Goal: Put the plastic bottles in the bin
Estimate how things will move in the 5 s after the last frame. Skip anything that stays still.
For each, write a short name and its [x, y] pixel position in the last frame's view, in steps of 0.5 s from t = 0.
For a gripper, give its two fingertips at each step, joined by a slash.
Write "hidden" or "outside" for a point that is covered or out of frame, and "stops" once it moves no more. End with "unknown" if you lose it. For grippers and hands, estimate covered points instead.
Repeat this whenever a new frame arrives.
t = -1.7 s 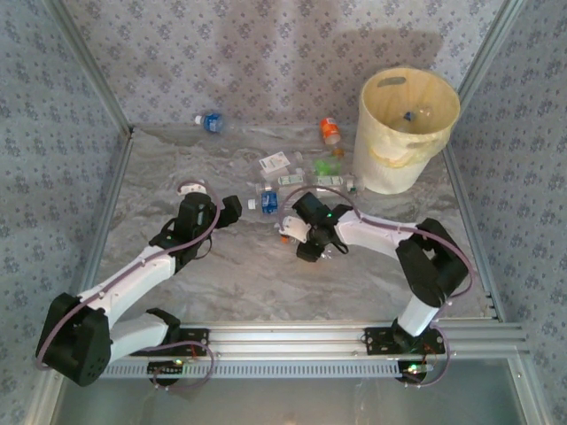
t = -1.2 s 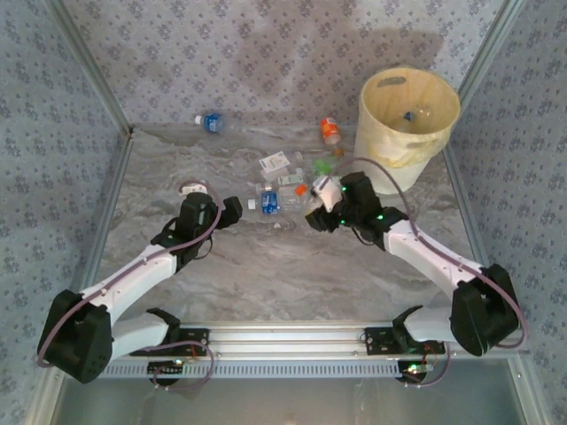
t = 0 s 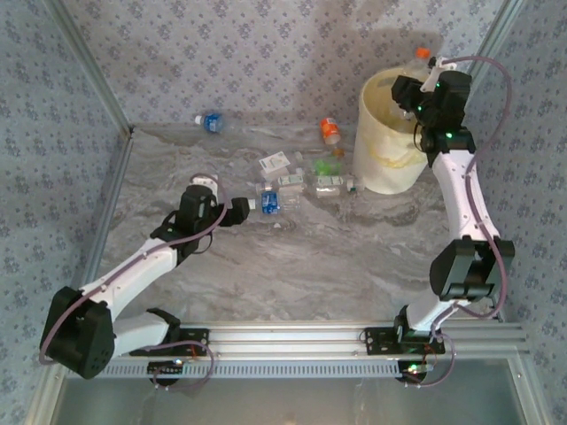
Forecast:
clear bottle with orange cap: [412, 82] hidden hidden [402, 125] stops
clear bottle with blue label: [276, 203] [276, 203] [276, 203] [276, 203] [280, 206] [282, 208] [284, 210] [286, 212] [287, 207] [288, 204] [296, 203]
robot's left gripper: [214, 203]/[243, 201] [230, 194]/[257, 202] [242, 192]/[265, 208] [255, 189]/[271, 211] [269, 197]/[279, 219] [275, 200]/[284, 219] [273, 209]/[284, 225] [276, 216]/[288, 229] [282, 211]/[294, 223] [286, 208]/[298, 220] [286, 206]/[303, 221]
robot's right gripper: [401, 79]/[415, 83] [383, 90]/[405, 98] [387, 93]/[419, 103] [376, 138]/[407, 142] [377, 143]/[410, 146] [358, 159]/[387, 157] [321, 209]/[346, 209] [310, 209]/[330, 219] [299, 208]/[317, 215] [290, 197]/[305, 204] [297, 191]/[305, 195]

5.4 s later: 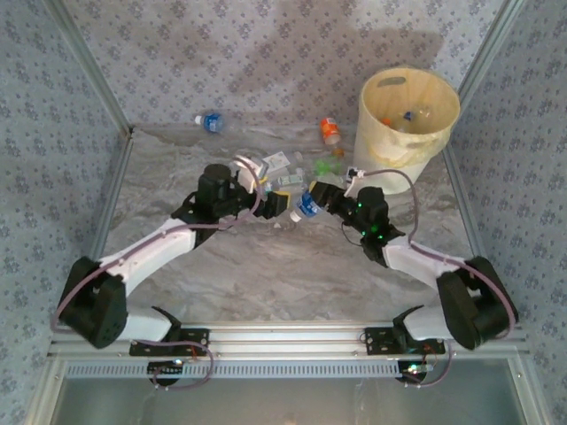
clear bottle with blue label: [315, 199] [352, 163] [389, 126] [426, 89] hidden hidden hidden hidden hidden hidden hidden
clear bottle with green neck band: [335, 185] [335, 185] [335, 185] [335, 185] [335, 185] [335, 185] [335, 185] [335, 185] [335, 186] [336, 192] [337, 198]
robot's left gripper: [267, 179]/[289, 194] [229, 171]/[258, 181] [216, 181]/[247, 187] [209, 186]/[240, 189] [208, 190]/[238, 190] [218, 189]/[246, 188] [222, 185]/[250, 184] [210, 190]/[239, 187] [206, 192]/[235, 189] stops
robot's right gripper: [312, 184]/[322, 187] [340, 136]/[354, 138] [392, 60]/[409, 64] [426, 72]/[445, 78] [426, 84]/[464, 89] [410, 97]/[451, 101] [331, 147]/[362, 127] [311, 205]/[321, 178] [325, 200]/[332, 172] [326, 212]/[329, 189] [328, 215]/[330, 197]

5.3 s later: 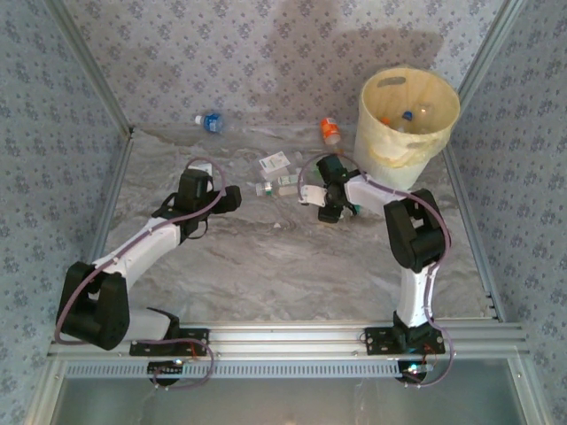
clear bottle with green neck band: [338, 202] [348, 174] [358, 145] [408, 71] [403, 97] [394, 120] [400, 124] stops
clear bottle with green neck band: [283, 185] [283, 185] [283, 185] [283, 185] [283, 185] [283, 185] [283, 185] [283, 185] [283, 185] [284, 193] [288, 199]
robot's left gripper: [205, 196]/[234, 192] [205, 196]/[234, 192] [210, 198]/[237, 193] [210, 198]/[237, 192] [207, 195]/[235, 189] [209, 196]/[237, 191] [222, 188]/[249, 184] [245, 171]/[270, 177] [270, 168]/[290, 182] [284, 182]/[301, 198] [279, 198]/[293, 214]
robot's right gripper: [325, 216]/[328, 199] [320, 203]/[330, 188] [344, 139]/[360, 131] [402, 57]/[421, 57] [403, 76]/[418, 83] [385, 82]/[413, 94] [397, 93]/[429, 103] [366, 160]/[395, 161] [362, 167]/[390, 169] [366, 168]/[395, 169] [366, 170]/[396, 172]

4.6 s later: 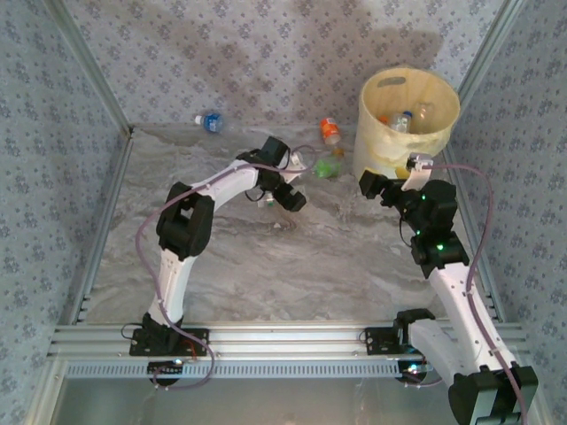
clear bottle with green neck band: [284, 195] [289, 200] [291, 190] [294, 193] [296, 193] [297, 193] [332, 171] [368, 145] [404, 119] [407, 125] [408, 126]
robot's left gripper: [284, 187]/[301, 204] [281, 199]/[292, 213] [284, 188]/[297, 201] [293, 190]/[306, 204] [296, 186]/[309, 200] [300, 187]/[317, 205] [274, 159]/[299, 177] [223, 160]/[253, 157] [248, 148]/[273, 155] [256, 157]/[274, 173] [263, 160]/[279, 178]
robot's right gripper: [366, 169]/[395, 170] [367, 170]/[396, 173] [352, 184]/[372, 196] [314, 184]/[327, 196] [305, 178]/[315, 190] [309, 179]/[316, 187] [338, 152]/[350, 157] [414, 77]/[432, 84] [397, 84]/[423, 97] [413, 90]/[447, 99] [411, 103]/[444, 113]

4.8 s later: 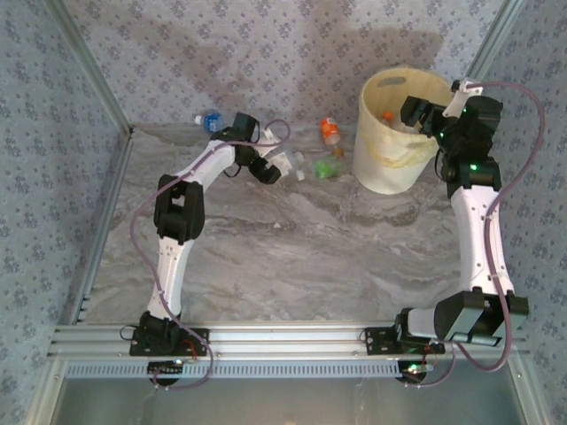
square clear bottle with white label: [279, 165] [286, 169] [285, 187] [284, 204] [283, 220] [282, 220] [282, 222] [295, 209] [327, 151] [362, 92] [419, 74]
robot's left gripper: [260, 160]/[276, 177] [267, 166]/[281, 181] [263, 213]/[280, 226] [260, 209]/[282, 217] [222, 201]/[248, 194] [221, 208]/[247, 200] [220, 213]/[247, 204] [220, 214]/[247, 205] [219, 211]/[246, 202] [217, 210]/[244, 201] [214, 207]/[241, 198]
robot's right gripper: [412, 100]/[446, 109] [408, 112]/[441, 122] [348, 167]/[378, 169] [313, 206]/[343, 213] [284, 204]/[313, 214] [276, 203]/[305, 212] [273, 210]/[301, 217] [285, 215]/[310, 220] [299, 176]/[325, 176] [348, 89]/[376, 93] [410, 65]/[436, 76]

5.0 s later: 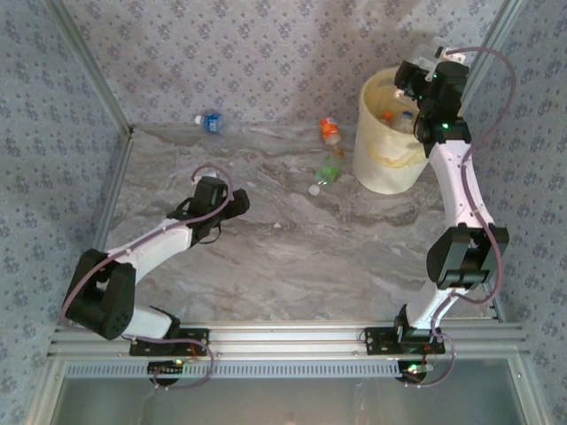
square clear bottle with white label: [419, 72] [419, 112] [390, 115] stops
bottle with green label: [327, 173] [327, 173] [327, 173] [327, 173] [327, 173] [327, 162] [332, 139] [351, 100] [377, 104] [403, 109] [418, 112]
robot's left gripper: [214, 207]/[241, 198] [217, 205]/[243, 196] [212, 204]/[239, 195] [206, 206]/[234, 196] [205, 208]/[232, 198] stops
robot's right gripper: [409, 65]/[436, 75] [426, 77]/[461, 90] [381, 80]/[421, 84] [318, 164]/[349, 166] [313, 181]/[340, 185] [315, 179]/[330, 182] [313, 161]/[328, 162] [357, 105]/[373, 105] [385, 97]/[411, 103] [339, 100]/[373, 98] [298, 125]/[326, 117]

